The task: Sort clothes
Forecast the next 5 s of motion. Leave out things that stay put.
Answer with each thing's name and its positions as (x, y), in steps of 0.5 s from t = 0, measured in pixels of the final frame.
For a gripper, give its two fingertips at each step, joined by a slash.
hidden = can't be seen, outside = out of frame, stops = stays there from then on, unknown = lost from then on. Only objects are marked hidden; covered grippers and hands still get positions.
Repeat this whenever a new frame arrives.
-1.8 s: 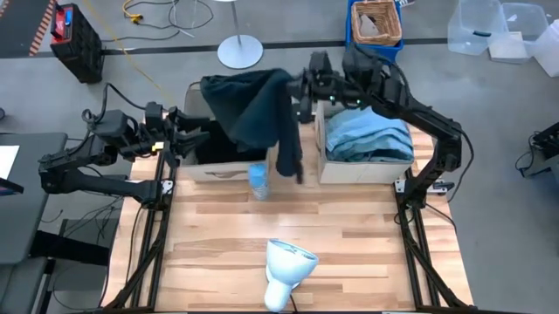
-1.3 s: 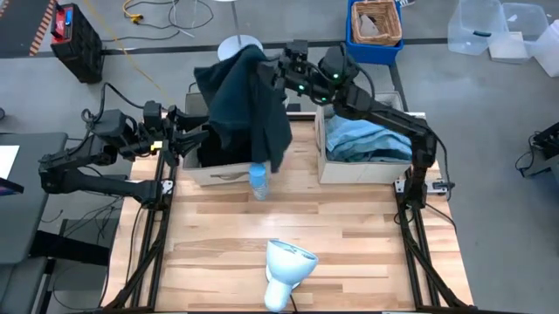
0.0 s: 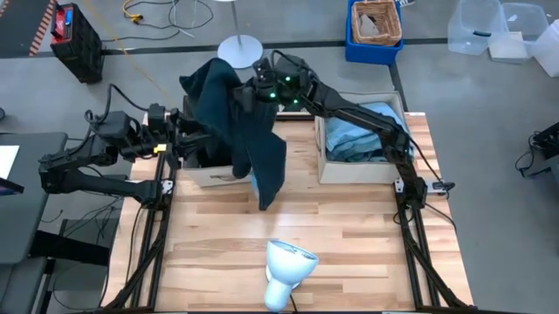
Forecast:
dark blue jeans: (238, 125) (241, 125) (240, 125) (241, 133) (243, 146) (243, 146) (243, 146) (243, 146) (243, 146) (239, 148) (237, 129)
robot's left gripper: (211, 121)/(211, 135) (210, 120)/(210, 134) (208, 115)/(206, 129) (207, 122)/(211, 133) (202, 141)/(210, 143) (208, 137)/(208, 141) (202, 132)/(199, 139) stops
robot's right gripper: (224, 92)/(227, 90) (232, 75)/(234, 70) (244, 84)/(247, 77) (245, 92)/(247, 86) (257, 104)/(260, 100) (261, 119)/(265, 114) (259, 142)/(265, 135) (252, 149)/(260, 142) (251, 148)/(251, 147) (235, 126)/(235, 126) (225, 80)/(225, 79)

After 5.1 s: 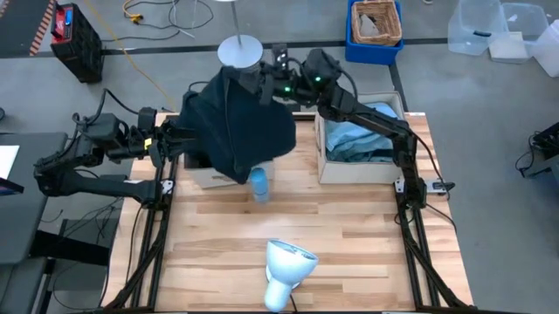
dark blue jeans: (237, 124) (238, 123) (241, 142) (242, 146) (238, 145) (244, 147) (238, 145) stops
robot's left gripper: (202, 132)/(200, 141) (202, 132)/(200, 141) (202, 132)/(200, 140) (202, 131)/(200, 140) (202, 131)/(200, 139) (201, 130)/(200, 138) (201, 129)/(200, 138) (200, 112)/(202, 123) (202, 92)/(207, 98) (220, 84)/(228, 84) (226, 67)/(231, 64)
robot's right gripper: (227, 70)/(227, 70) (227, 65)/(227, 65) (222, 110)/(224, 109) (219, 113)/(225, 102) (225, 116)/(228, 103) (234, 125)/(235, 121) (237, 102)/(243, 87) (246, 91)/(251, 73) (259, 55)/(266, 40) (287, 35)/(292, 25) (322, 8)/(331, 0)

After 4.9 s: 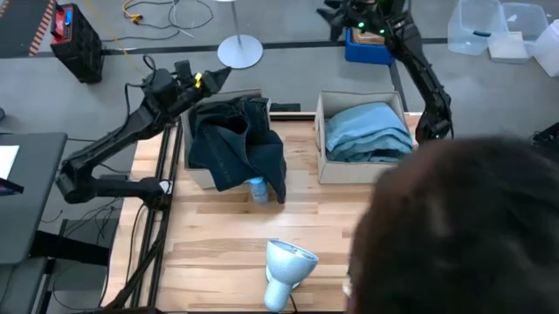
dark blue jeans: (238, 146) (238, 146) (238, 146) (238, 146) (238, 146) (238, 146) (235, 146) (236, 148) (230, 133) (228, 134) (230, 141)
robot's left gripper: (225, 68)/(231, 66) (221, 61)/(226, 58) (218, 59)/(223, 56) (223, 60)/(225, 61) (188, 80)/(189, 86) (173, 89)/(173, 96) (177, 93)/(176, 101) (178, 94)/(178, 102) (177, 93)/(177, 101) (179, 91)/(181, 98) (179, 91)/(181, 98)
robot's right gripper: (315, 12)/(322, 4) outside (324, 4)/outside (289, 61)/(284, 55) (258, 132)/(259, 125) (253, 167)/(257, 157) (242, 167)/(246, 158) (230, 137)/(230, 137) (230, 55)/(230, 55) (226, 78)/(227, 77) (235, 120)/(243, 113)

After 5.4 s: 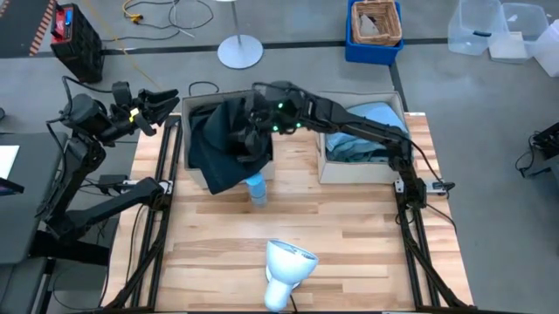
dark blue jeans: (230, 143) (231, 142) (228, 141) (229, 141) (231, 143) (235, 142) (239, 140) (241, 141) stops
robot's left gripper: (180, 91)/(181, 98) (180, 91)/(181, 98) (180, 91)/(181, 98) (180, 91)/(182, 98) (181, 91)/(182, 98) (184, 93)/(186, 100) (189, 94)/(191, 101) (188, 94)/(191, 101) (191, 98)/(193, 106) (218, 137)/(220, 147) (232, 149)/(234, 161)
robot's right gripper: (229, 136)/(234, 123) (246, 129)/(254, 120) (219, 121)/(223, 110) (238, 123)/(247, 109) (221, 107)/(226, 93) (232, 125)/(239, 110) (228, 115)/(235, 100) (240, 106)/(251, 92) (238, 83)/(252, 66) (281, 36)/(298, 19) (281, 43)/(297, 26)

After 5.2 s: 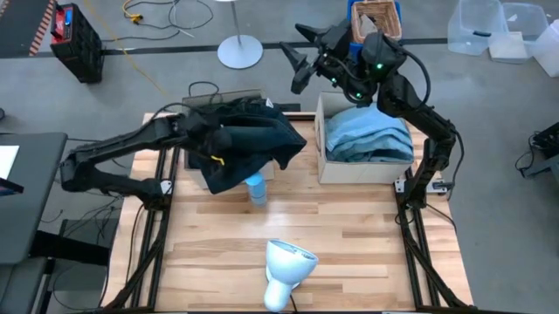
robot's left gripper: (234, 155)/(236, 168) (234, 158)/(234, 159) (233, 150)/(234, 153) (218, 118)/(219, 119) (218, 141)/(228, 150) (246, 118)/(253, 130) (271, 136)/(274, 149) (269, 142)/(271, 149) (233, 122)/(233, 123) (208, 152)/(208, 153) (218, 153)/(219, 154)
robot's right gripper: (280, 43)/(297, 26) (280, 47)/(296, 30) (281, 45)/(297, 29) (281, 49)/(296, 32) (279, 52)/(295, 35) (280, 53)/(295, 35) stops

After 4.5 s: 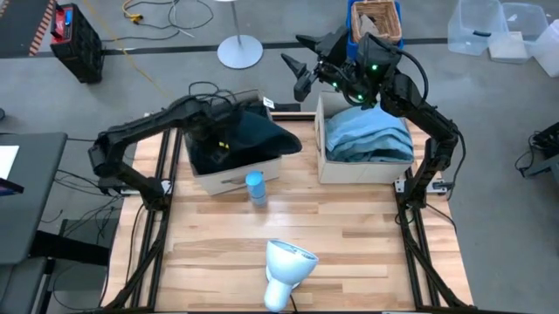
robot's left gripper: (208, 152)/(208, 153) (218, 153)/(219, 154) (214, 124)/(224, 131) (264, 124)/(266, 127) (247, 136)/(247, 136) (222, 145)/(222, 145) (224, 150)/(227, 152) (229, 117)/(238, 125) (211, 107)/(215, 115) (200, 140)/(200, 142) (208, 154)/(208, 154)
robot's right gripper: (282, 56)/(297, 38) (281, 57)/(296, 39) (282, 56)/(297, 38) (282, 55)/(298, 37) (282, 55)/(297, 37) (287, 59)/(302, 40) (297, 63)/(311, 45) (301, 66)/(314, 46) (273, 103)/(278, 80) (295, 134)/(302, 116) (344, 153)/(346, 139)

